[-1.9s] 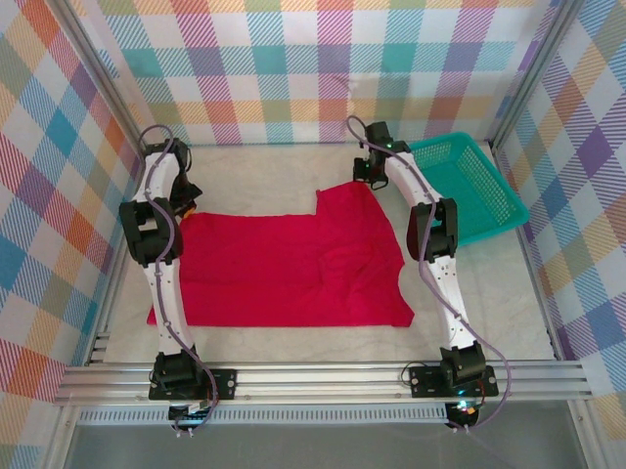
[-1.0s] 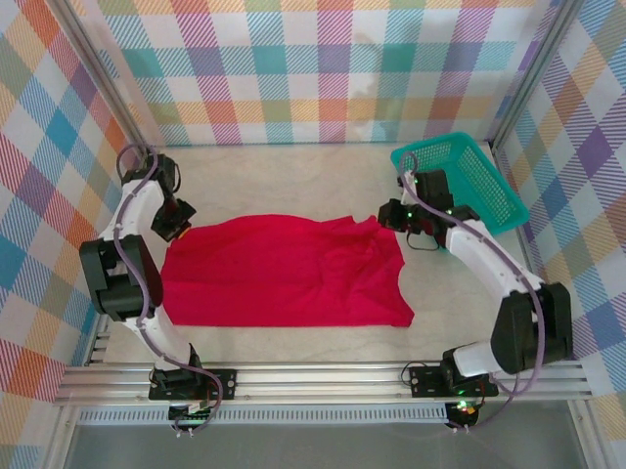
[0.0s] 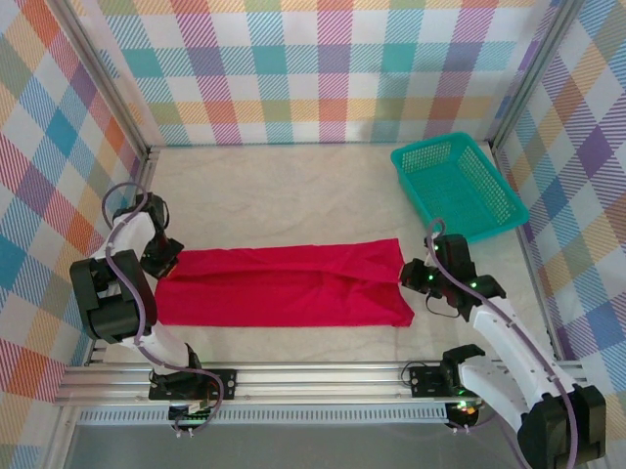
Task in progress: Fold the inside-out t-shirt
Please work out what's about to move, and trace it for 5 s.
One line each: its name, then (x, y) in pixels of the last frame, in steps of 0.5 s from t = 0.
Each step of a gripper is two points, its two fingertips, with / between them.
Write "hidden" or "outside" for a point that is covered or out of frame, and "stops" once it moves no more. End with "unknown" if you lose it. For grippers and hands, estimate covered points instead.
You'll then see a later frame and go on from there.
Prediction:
robot's left gripper: (167, 273)/(168, 273) (168, 285)/(179, 271) (203, 265)/(216, 252) (206, 269)/(219, 256) (207, 269)/(219, 256) (207, 265)/(219, 252) (209, 266)/(221, 254) (207, 259)/(220, 247) (192, 276)/(203, 262) (180, 262)/(198, 245) (187, 270)/(205, 254)
robot's right gripper: (403, 273)/(403, 273) (402, 283)/(408, 286) (347, 255)/(366, 258) (345, 258)/(348, 258) (337, 287)/(340, 288) (338, 263)/(353, 265) (342, 299)/(357, 299) (333, 282)/(351, 284) (300, 274)/(317, 276) (321, 259)/(349, 263) (371, 280)/(405, 286)

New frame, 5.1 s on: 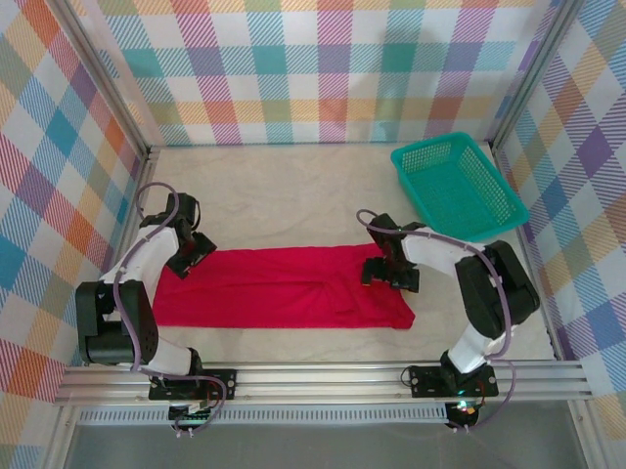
red t-shirt: (283, 287) (279, 287) (288, 284) (317, 279) (313, 279) (287, 281) (266, 285) (260, 286) (260, 283) (265, 278) (310, 265)
robot's left gripper: (188, 270)/(206, 254) (188, 270)/(205, 255) (193, 269)/(209, 254) (194, 260)/(210, 246) (202, 273)/(217, 259) (187, 243)/(201, 225) (173, 255)/(182, 234) (175, 260)/(182, 239) (187, 276)/(194, 256) (220, 277)/(229, 260) (232, 250)/(245, 235)
robot's right gripper: (370, 283)/(402, 289) (356, 281)/(371, 282) (382, 275)/(384, 276) (408, 262)/(409, 262) (397, 251)/(398, 251) (335, 251)/(337, 251) (268, 254)/(269, 254) (236, 262)/(242, 261) (261, 266)/(271, 264) (306, 276)/(311, 276) (359, 265)/(366, 266)

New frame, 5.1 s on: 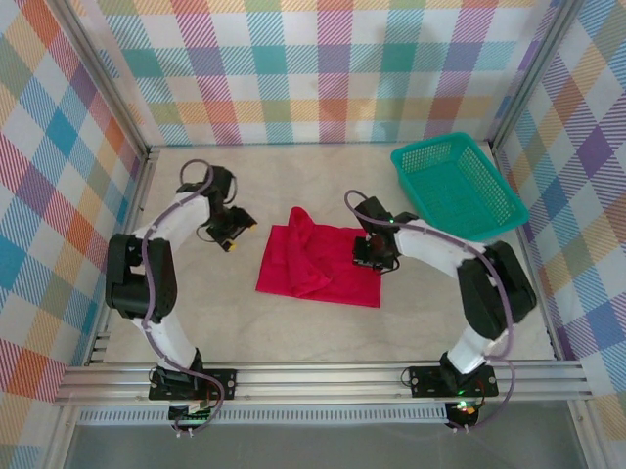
red t-shirt: (319, 262) (319, 262) (318, 263) (317, 264) (317, 264) (316, 265) (314, 265) (312, 274) (313, 281) (315, 284) (314, 308)
robot's left gripper: (237, 245)/(252, 231) (324, 248)/(342, 240) (306, 256)/(323, 248) (250, 243)/(267, 232) (319, 260)/(339, 253) (275, 288)/(293, 279) (255, 277)/(274, 266) (270, 281)/(288, 273) (256, 234)/(274, 225) (256, 248)/(273, 240) (264, 213)/(285, 206)
robot's right gripper: (359, 262)/(366, 264) (376, 272)/(383, 274) (355, 275)/(358, 277) (356, 275)/(361, 278) (362, 272)/(362, 272) (359, 276)/(360, 276) (353, 253)/(356, 254) (350, 251)/(352, 252) (334, 258)/(341, 259) (327, 254)/(331, 255) (327, 257)/(349, 260)

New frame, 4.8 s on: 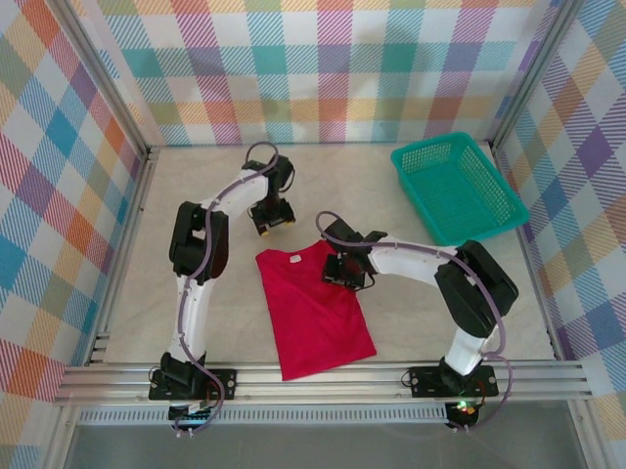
red t-shirt: (314, 308) (314, 309) (314, 309) (317, 303) (318, 298) (317, 296) (318, 295) (316, 288) (313, 271) (311, 233) (311, 205)
robot's left gripper: (266, 232)/(284, 225) (244, 224)/(271, 213) (246, 273)/(264, 264) (281, 270)/(287, 266) (283, 256)/(284, 255) (279, 258)/(283, 256) (282, 257)/(284, 256) (280, 255)/(282, 254) (277, 229)/(278, 228) (282, 171)/(283, 171) (276, 230)/(277, 229)
robot's right gripper: (328, 278)/(339, 281) (323, 245)/(345, 245) (324, 253)/(347, 252) (327, 252)/(348, 252) (347, 249)/(369, 251) (344, 251)/(359, 253) (343, 250)/(348, 251) (335, 244)/(336, 244) (339, 222)/(339, 222) (347, 168)/(348, 168) (343, 226)/(343, 226)

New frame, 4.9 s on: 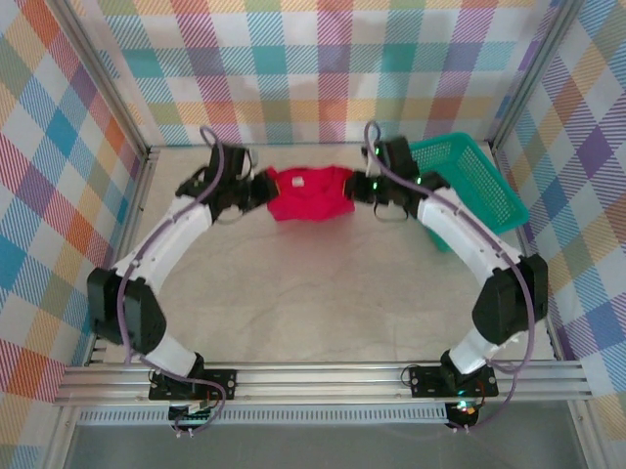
red t-shirt: (310, 192) (313, 254) (327, 239) (326, 232) (326, 232) (324, 232) (322, 232) (319, 232) (312, 215) (303, 194) (295, 183)
robot's left gripper: (276, 192)/(277, 192) (276, 247)/(277, 247) (295, 220)/(297, 219) (298, 219)/(299, 218) (279, 208)/(296, 201) (303, 222)/(313, 216) (297, 220)/(309, 214) (288, 222)/(299, 215) (298, 246)/(309, 238) (285, 217)/(295, 209) (261, 198)/(277, 187)
robot's right gripper: (345, 189)/(346, 189) (344, 244)/(344, 244) (366, 238)/(367, 238) (365, 231)/(366, 231) (365, 211)/(368, 213) (356, 209)/(356, 210) (348, 216)/(352, 220) (342, 241)/(346, 244) (346, 240)/(350, 243) (330, 215)/(334, 218) (326, 183)/(338, 189)

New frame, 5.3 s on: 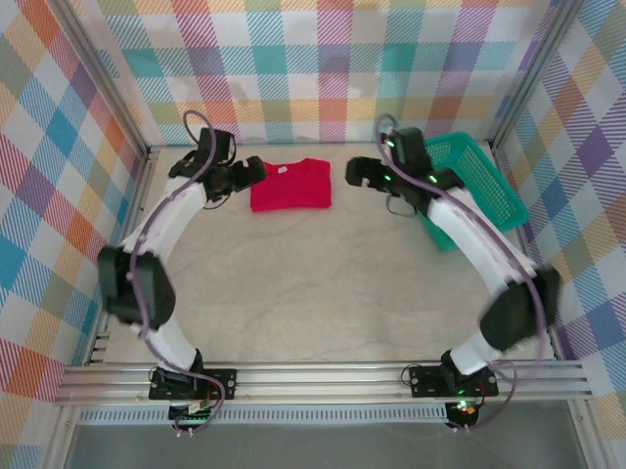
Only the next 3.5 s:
teal plastic basket: (459, 189) (459, 189) (465, 180) (468, 177) stops
robot's left gripper: (229, 189)/(260, 175) (219, 241)/(252, 231) (219, 243)/(251, 233) (207, 242)/(240, 230) (187, 238)/(222, 227) (184, 249)/(219, 245) (191, 239)/(224, 234) (191, 237)/(224, 232)
robot's right gripper: (353, 170)/(385, 175) (398, 253)/(433, 248) (416, 230)/(452, 231) (414, 223)/(447, 223) stops

